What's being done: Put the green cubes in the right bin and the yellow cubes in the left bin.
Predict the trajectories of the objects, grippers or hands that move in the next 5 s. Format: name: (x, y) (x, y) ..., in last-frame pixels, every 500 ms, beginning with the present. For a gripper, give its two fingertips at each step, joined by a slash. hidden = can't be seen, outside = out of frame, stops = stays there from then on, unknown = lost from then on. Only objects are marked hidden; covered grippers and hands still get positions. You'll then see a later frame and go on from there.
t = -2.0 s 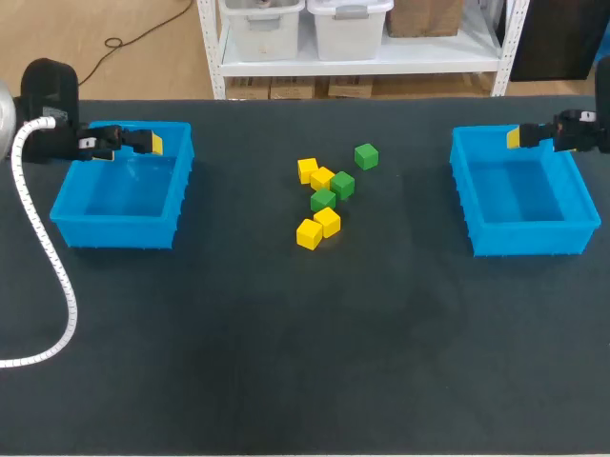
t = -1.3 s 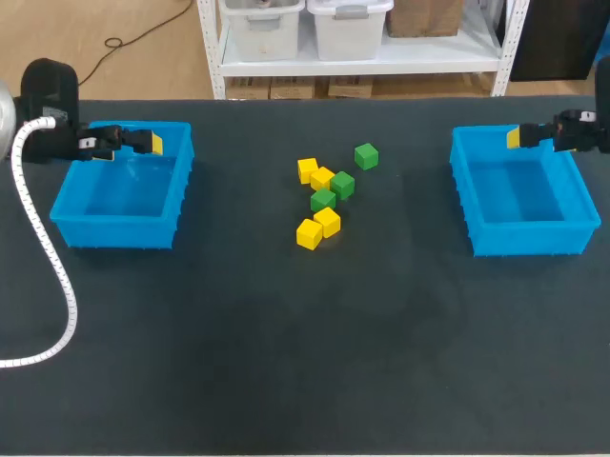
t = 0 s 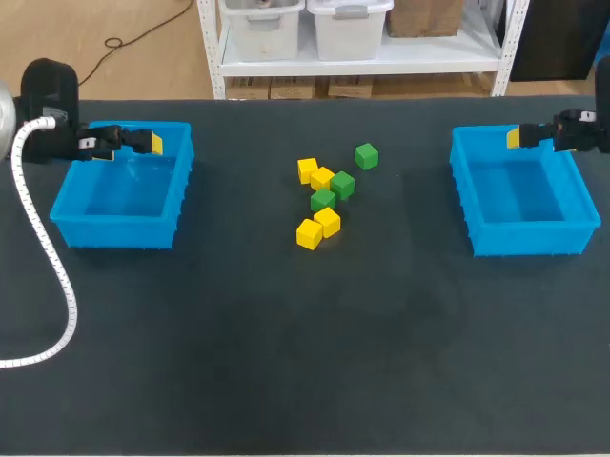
robot's right gripper: (512, 142)/(555, 145) (491, 95)/(536, 82) (444, 93)/(486, 70) (387, 113)/(424, 84) (365, 137)/(401, 108) (361, 161)/(397, 132) (356, 147)/(392, 118) (363, 163)/(399, 135) (351, 166)/(387, 140) (359, 154)/(372, 145) (400, 63)/(417, 55)

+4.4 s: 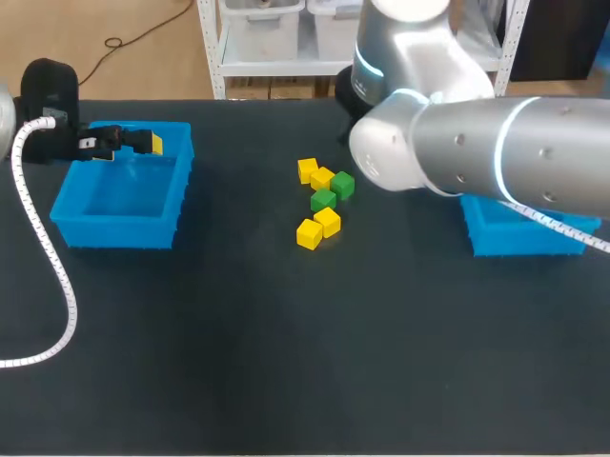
green cube: hidden hidden hidden (518, 161) (518, 171) (519, 183) (519, 190) (519, 190) (519, 190) (519, 190) hidden
robot's right gripper: (359, 157)/(374, 147) (382, 78)/(397, 70) (467, 73)/(487, 68) (510, 138)/(532, 136) (503, 169)/(540, 166) (434, 96)/(489, 75) (347, 118)/(393, 89) (330, 140)/(373, 109) (338, 173)/(377, 144) (335, 179)/(373, 151) (333, 185)/(371, 158)

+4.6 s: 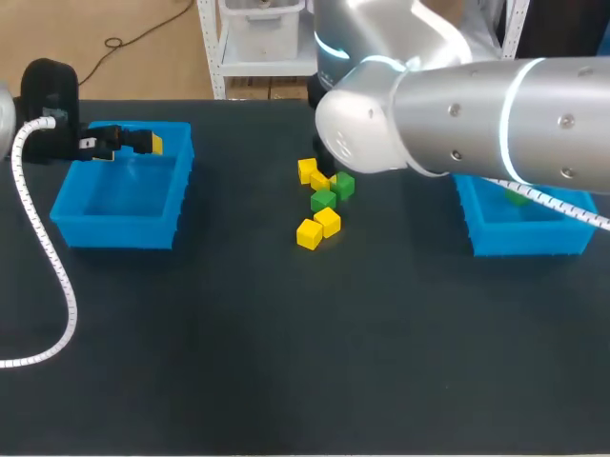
green cube: (342, 185) (342, 185) (343, 185) (346, 184) (383, 153) (442, 98) (499, 138) (508, 175) (483, 176) stops
robot's right gripper: (335, 180)/(373, 152) (333, 187)/(370, 160) (336, 192)/(373, 165) (337, 192)/(366, 170) (343, 173)/(355, 164) (416, 87)/(433, 77) (495, 143)/(515, 136) (499, 156)/(535, 145) (405, 110)/(454, 82) (330, 152)/(374, 123) (303, 180)/(347, 152)

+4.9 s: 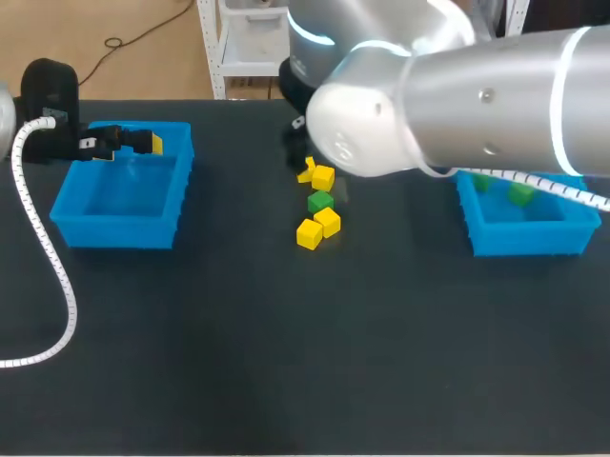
green cube: (320, 203) (320, 203) (320, 203) (320, 203) (331, 175) (341, 148) (397, 108) (471, 120) (499, 132) (507, 159) (509, 164)
robot's right gripper: (306, 176)/(349, 147) (307, 202)/(351, 178) (305, 204)/(346, 181) (306, 208)/(348, 186) (313, 210)/(343, 195) (319, 180)/(334, 173) (389, 107)/(407, 102) (461, 121)/(480, 121) (489, 133)/(508, 134) (479, 129)/(518, 128) (472, 130)/(524, 128)

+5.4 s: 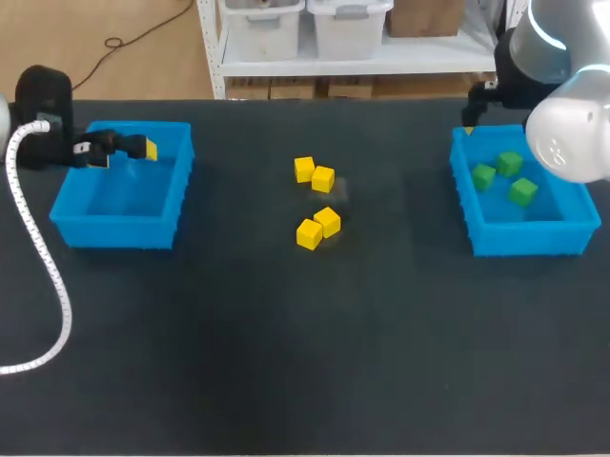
yellow cube: (327, 222) (327, 222) (327, 222) (327, 222) (327, 222) (327, 222) (327, 222) (327, 222) (325, 220) (321, 214) (295, 170)
robot's left gripper: (107, 162)/(152, 154) (135, 120)/(174, 131) (229, 121)/(263, 137) (262, 145)/(300, 161) (276, 169)/(314, 184) (288, 182)/(325, 202) (293, 189)/(330, 214) (296, 195)/(333, 221) (300, 203)/(337, 232) (314, 209)/(327, 219) (287, 160)/(302, 169)

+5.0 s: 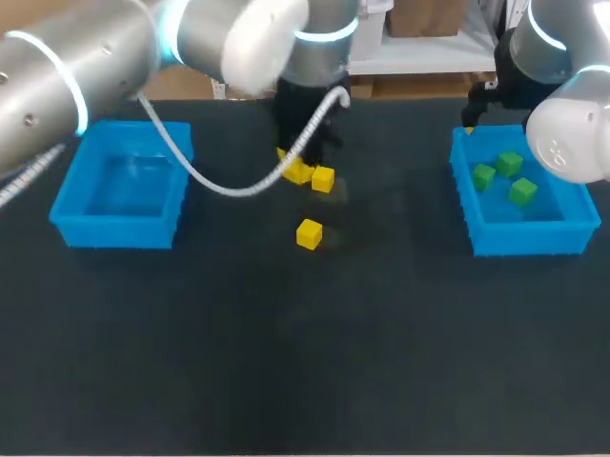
yellow cube: (295, 170) (188, 128) (141, 186) (127, 193) stops
yellow cube: (309, 234) (309, 234) (309, 234) (309, 234) (309, 234) (309, 234) (309, 234) (309, 234) (303, 227) (275, 191) (228, 149)
robot's left gripper: (287, 160)/(302, 169) (173, 119)/(192, 126) (107, 147)/(137, 153) (188, 121)/(241, 135) (260, 156)/(300, 180) (284, 186)/(322, 211) (283, 206)/(322, 231) (287, 214)/(326, 240) (288, 225)/(326, 251) (301, 226)/(315, 235) (221, 150)/(238, 157)

